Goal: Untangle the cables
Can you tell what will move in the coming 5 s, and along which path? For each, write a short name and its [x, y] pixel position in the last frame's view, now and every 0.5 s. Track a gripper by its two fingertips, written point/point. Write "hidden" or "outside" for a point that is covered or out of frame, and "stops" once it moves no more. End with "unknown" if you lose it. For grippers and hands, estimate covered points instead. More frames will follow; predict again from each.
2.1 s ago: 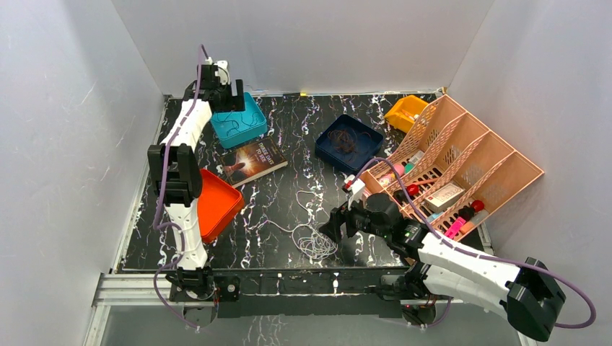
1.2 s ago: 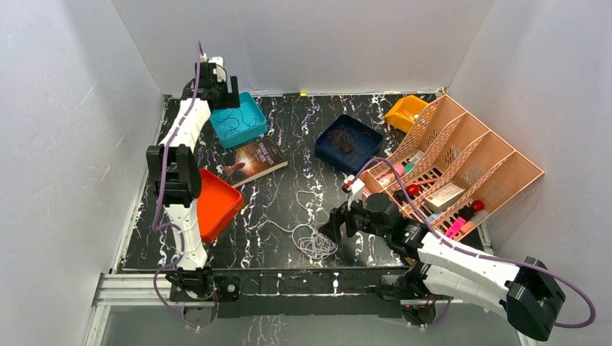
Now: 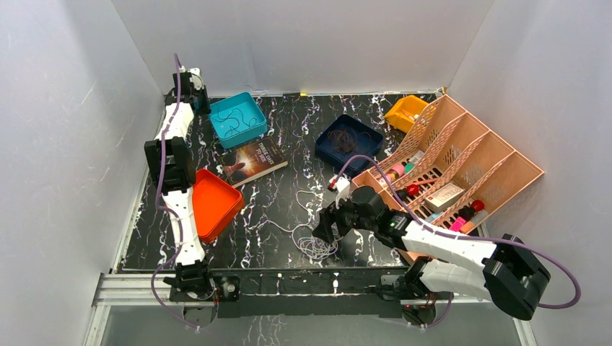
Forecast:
robot's left gripper: [204, 111]/[209, 110] [204, 110]/[211, 109] [205, 109]/[210, 108] [205, 108]/[210, 108] [207, 106]/[209, 106] [220, 108]/[222, 108] [228, 109]/[229, 109] [222, 109]/[232, 108] [212, 104]/[230, 103] [217, 112]/[235, 109] [257, 151]/[275, 151]
robot's right gripper: [312, 232]/[327, 218] [312, 233]/[326, 219] [312, 233]/[326, 219] [312, 234]/[326, 220] [312, 234]/[326, 220] [311, 235]/[325, 221] [310, 234]/[324, 220] [310, 234]/[324, 220] [310, 234]/[324, 219] [318, 218]/[338, 208] [323, 212]/[345, 203]

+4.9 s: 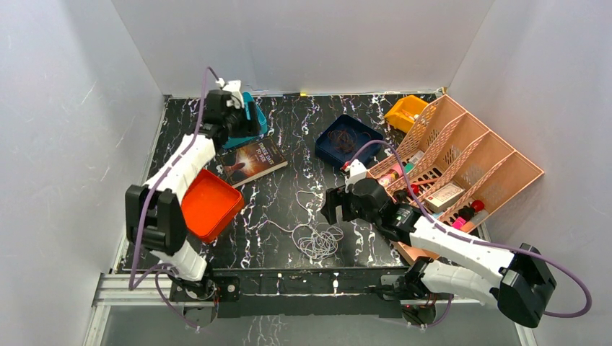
white cable: [318, 245] [318, 245] [318, 245] [318, 245] [318, 245] [319, 244] [320, 242] [320, 235] [317, 224] [304, 198] [292, 157]
robot's left gripper: [241, 128]/[260, 128] [268, 187]/[285, 189] [290, 212]/[305, 217] [308, 215]/[319, 221] [318, 213]/[328, 224] [321, 218]/[328, 227] [325, 219]/[326, 220] [320, 200]/[321, 201] [314, 185]/[315, 186] [303, 141]/[305, 142] [276, 86]/[279, 87]
robot's right gripper: [322, 210]/[344, 201] [323, 213]/[344, 206] [331, 215]/[348, 212] [336, 222]/[352, 221] [337, 225]/[354, 224] [336, 227]/[354, 225] [335, 226]/[353, 224] [324, 204]/[343, 202] [312, 200]/[332, 199] [296, 208]/[312, 202] [301, 221]/[316, 215]

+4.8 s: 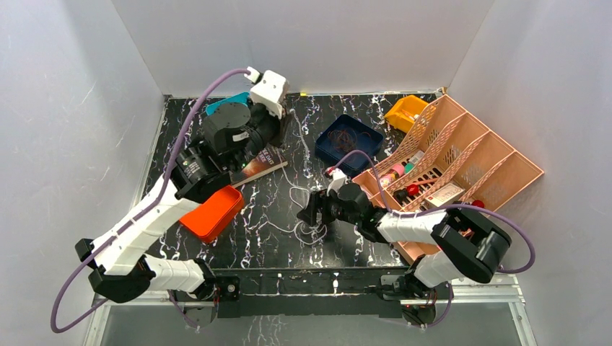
white cable: [292, 169] [292, 130] [268, 112] [264, 137] [248, 143] [229, 146] [210, 150] [205, 164] [202, 172] [198, 165] [198, 160]
robot's left gripper: [291, 112]/[294, 113] [260, 67]/[263, 68] [243, 41]/[246, 42] [227, 76]/[230, 76] [196, 84]/[198, 84] [181, 88]/[184, 88] [152, 86]/[155, 86] [155, 119]/[158, 118] [168, 133]/[170, 133] [156, 112]/[159, 112] [147, 105]/[150, 104]
robot's right gripper: [297, 214]/[313, 208] [303, 225]/[318, 219] [308, 230]/[323, 223] [308, 222]/[323, 213] [310, 222]/[325, 212] [310, 223]/[326, 213] stops

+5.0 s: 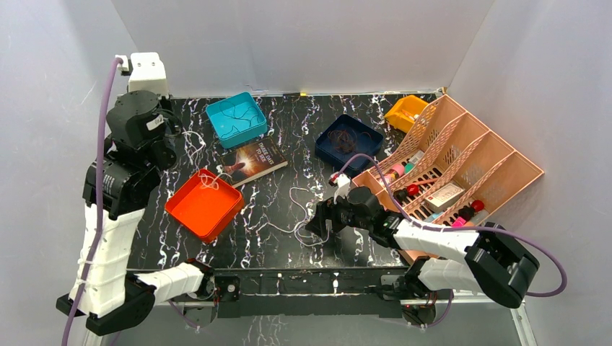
white cable: [198, 160] [203, 174] [200, 184] [195, 194] [206, 203] stops
robot's left gripper: [147, 104]/[150, 104] [153, 122]/[156, 122] [157, 140]/[160, 140] [137, 135]/[140, 135] [161, 154]/[164, 154] [171, 181]/[173, 180] [180, 206]/[181, 205] [188, 211]/[189, 209] [172, 198]/[186, 185] [191, 185]/[203, 175] [205, 194]/[211, 185]

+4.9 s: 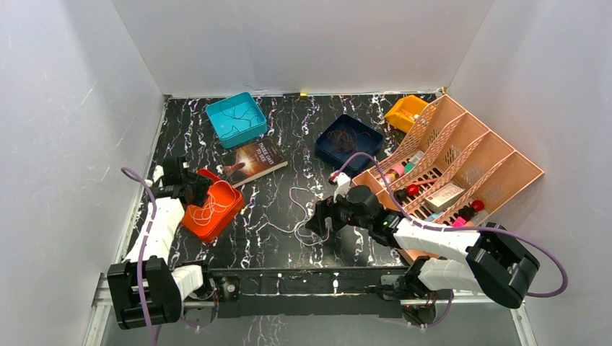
robot's left gripper: [206, 195]/[210, 183] [205, 191]/[208, 179] [207, 190]/[209, 181] [202, 195]/[202, 194] [190, 203]/[191, 201] [185, 194]/[190, 184] [182, 178]/[194, 165] [235, 181]/[252, 176] [254, 213]/[271, 213] [257, 224]/[271, 224] [264, 225]/[266, 225]
robot's right gripper: [306, 224]/[323, 213] [306, 224]/[323, 214] [306, 225]/[323, 214] [307, 225]/[324, 215] [307, 226]/[324, 215] [307, 226]/[324, 215] [309, 207]/[330, 198] [324, 199]/[346, 194] [323, 212]/[344, 205] [320, 216]/[340, 210] [319, 215]/[338, 209]

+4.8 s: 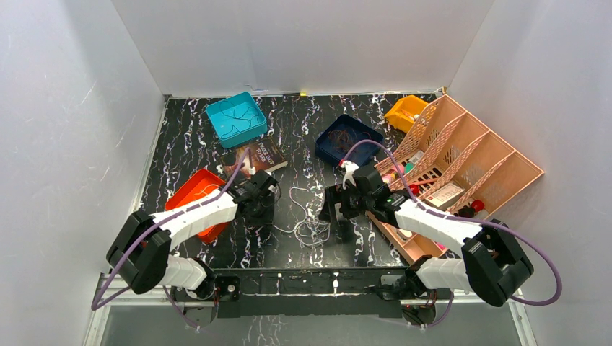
white cable: [302, 223] [302, 221] [300, 217] [289, 204] [285, 181] [288, 157] [286, 152] [275, 155] [263, 151] stops
robot's left gripper: [260, 225]/[270, 225] [262, 224]/[264, 224] [267, 190]/[269, 190] [268, 168]/[270, 168] [279, 159]/[281, 159] [279, 130]/[281, 131] [269, 81]/[271, 82] [245, 48]/[248, 49] [232, 27]/[235, 27] [233, 30]/[236, 31] [236, 32]/[238, 32]
robot's right gripper: [320, 216]/[339, 210] [318, 214]/[337, 207] [314, 204]/[329, 190] [300, 190]/[311, 169] [276, 192]/[284, 169] [274, 182]/[278, 170] [280, 189]/[284, 182] [298, 216]/[302, 211] [313, 226]/[317, 222] [300, 199]/[311, 183] [269, 173]/[278, 156]

